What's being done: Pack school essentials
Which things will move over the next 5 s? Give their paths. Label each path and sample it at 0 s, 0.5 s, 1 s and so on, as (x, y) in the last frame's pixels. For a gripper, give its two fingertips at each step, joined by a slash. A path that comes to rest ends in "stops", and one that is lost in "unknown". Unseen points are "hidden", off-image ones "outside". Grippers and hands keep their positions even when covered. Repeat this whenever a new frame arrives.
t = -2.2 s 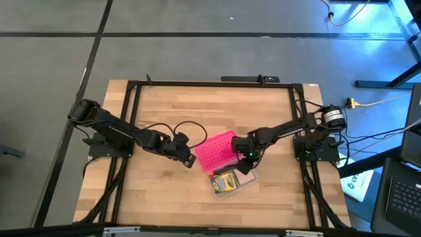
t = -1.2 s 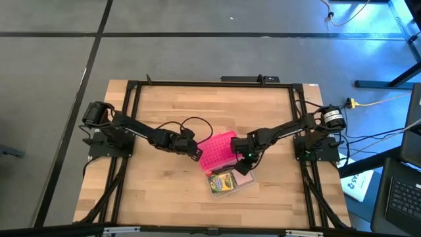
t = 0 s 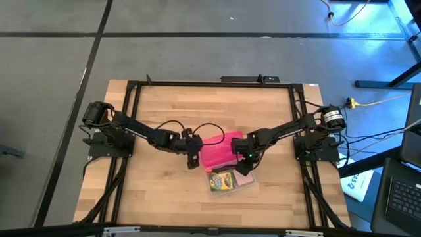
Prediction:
pencil box with pink lid: (225, 163) (223, 163) (225, 164) (227, 165) (230, 168) (232, 175) (233, 179) (233, 179) (232, 179) (231, 180) (229, 176)
robot's left gripper: (202, 150)/(202, 150) (203, 151)/(203, 151) (204, 151)/(204, 151) (204, 151)/(204, 151) (207, 152)/(207, 152) (211, 164)/(211, 164) (209, 168)/(209, 168) (208, 170)/(208, 170) stops
robot's right gripper: (245, 168)/(248, 165) (243, 164)/(246, 161) (243, 160)/(246, 156) (245, 163)/(247, 160) (246, 158)/(248, 155) (248, 144)/(250, 141) (248, 147)/(250, 143) (245, 156)/(246, 151) (243, 167)/(243, 167) (243, 171)/(243, 171) (241, 169)/(241, 169)

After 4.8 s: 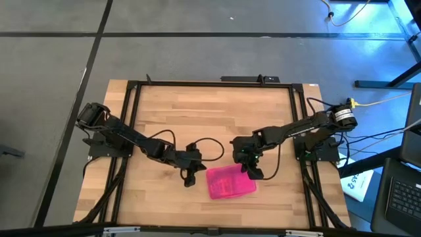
pencil box with pink lid: (231, 181) (226, 168) (222, 154) (223, 154) (222, 152) (221, 149) stops
yellow crayon box: (222, 187) (219, 175) (216, 163) (218, 163) (217, 161) (215, 158) stops
pink sticky note pad: (243, 181) (237, 165) (232, 149) (234, 149) (233, 147) stops
robot's left gripper: (207, 169)/(207, 169) (204, 170)/(204, 170) (207, 167)/(207, 167) (208, 164)/(208, 164) (207, 162)/(207, 162) (208, 158)/(208, 158) (206, 154)/(206, 154) (191, 138)/(191, 138) (173, 127)/(173, 127) (164, 127)/(164, 127) (158, 127)/(158, 127)
robot's right gripper: (242, 172)/(242, 172) (232, 155)/(232, 155) (224, 137)/(224, 137) (225, 134)/(225, 134) (230, 139)/(230, 138) (235, 148)/(235, 148) (233, 145)/(233, 145) (240, 133)/(240, 133) (267, 124)/(267, 124) (280, 128)/(280, 128) (286, 130)/(286, 130)

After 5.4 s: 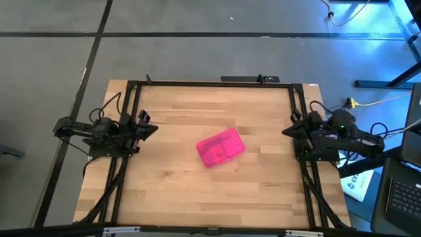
robot's right gripper: (283, 132)/(283, 132) (270, 136)/(269, 136) (263, 132)/(263, 132) stops

